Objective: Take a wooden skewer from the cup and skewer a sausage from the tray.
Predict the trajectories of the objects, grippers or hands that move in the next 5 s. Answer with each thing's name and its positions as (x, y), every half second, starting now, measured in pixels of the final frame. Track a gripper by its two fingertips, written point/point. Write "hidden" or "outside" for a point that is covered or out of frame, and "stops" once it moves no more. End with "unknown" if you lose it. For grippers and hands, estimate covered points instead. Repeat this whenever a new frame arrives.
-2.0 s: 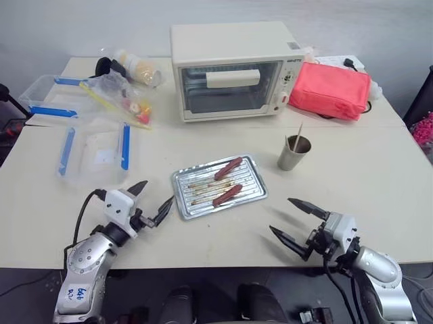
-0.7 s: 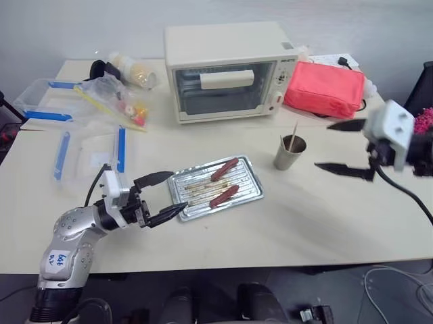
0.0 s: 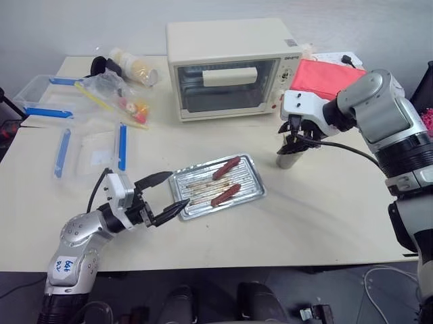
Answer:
wooden skewer: (287, 146) (286, 146) (292, 108) (247, 130) (224, 135) (225, 128) (230, 125) (202, 150) (149, 191) (135, 197) (139, 198)
left gripper: (173, 173)/(190, 199) (173, 173)/(190, 200) (176, 165)/(194, 193) (197, 148)/(217, 176) (215, 120)/(237, 144) (222, 108)/(239, 122) (236, 116)/(242, 119) (202, 148)/(207, 152) (150, 189)/(154, 193) (136, 196)/(140, 199) (141, 196)/(145, 199)
right gripper: (278, 132)/(277, 153) (277, 140)/(277, 144) (287, 90)/(288, 93) (249, 105)/(250, 109) (231, 105)/(231, 108) (233, 95)/(233, 99) (236, 92)/(237, 95) (275, 130)/(271, 147) (292, 185)/(293, 217) (240, 176)/(246, 209) (216, 186)/(222, 206)

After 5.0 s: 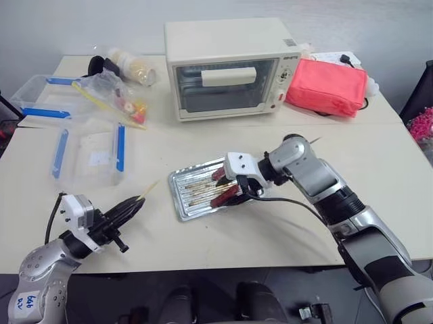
wooden skewer: (139, 198) (142, 194) (142, 194) (172, 216) (189, 214) (190, 212) (191, 211) (194, 213) stops
red sausage: (225, 196) (224, 197) (223, 196) (233, 196) (233, 200) (233, 203) stops
left gripper: (141, 196)/(145, 199) (143, 193)/(147, 196) (143, 193)/(147, 196) (170, 215)/(172, 220) (183, 213)/(185, 219) (188, 209)/(189, 215) (190, 209)/(191, 215) (191, 212)/(192, 217) stops
right gripper: (216, 186)/(222, 206) (212, 192)/(218, 209) (214, 197)/(216, 206) (223, 196)/(225, 203) (221, 200)/(224, 207) (221, 203)/(224, 210) stops

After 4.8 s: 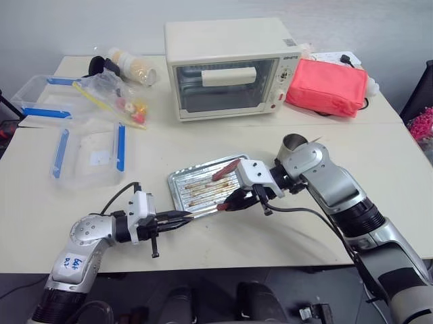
wooden skewer: (195, 214) (195, 215) (194, 217) (194, 218) (196, 217) (198, 215) (195, 218) (196, 216) (204, 214) (216, 209) (201, 205)
red sausage: (236, 202) (236, 203) (237, 204) (238, 205) (239, 205) (238, 205) (237, 205) (237, 204) (237, 204) (245, 200) (231, 200)
left gripper: (193, 213)/(194, 218) (193, 214)/(194, 219) (192, 215)/(194, 221) (191, 216)/(193, 222) (193, 216)/(194, 221) (196, 213)/(198, 219) (192, 216)/(194, 221) (194, 214)/(195, 219) (201, 213)/(202, 218) (213, 206)/(214, 211) (199, 203)/(200, 209)
right gripper: (224, 202)/(227, 210) (224, 203)/(227, 211) (225, 204)/(227, 212) (226, 205)/(229, 213) (227, 205)/(229, 213) (226, 205)/(228, 213) (226, 205)/(229, 213) (226, 204)/(228, 212) (226, 204)/(228, 212) (232, 200)/(234, 208) (236, 196)/(243, 219)

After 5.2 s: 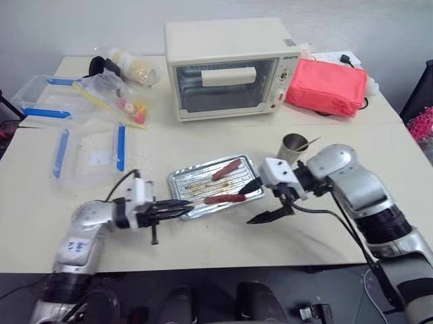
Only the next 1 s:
wooden skewer: (196, 203) (110, 145) (88, 140)
red sausage: (225, 199) (121, 119) (89, 127)
left gripper: (193, 202)/(194, 208) (105, 151)/(110, 151) (85, 144)/(92, 142)
right gripper: (237, 194)/(246, 223) (267, 157)/(258, 194) (292, 132)/(271, 169)

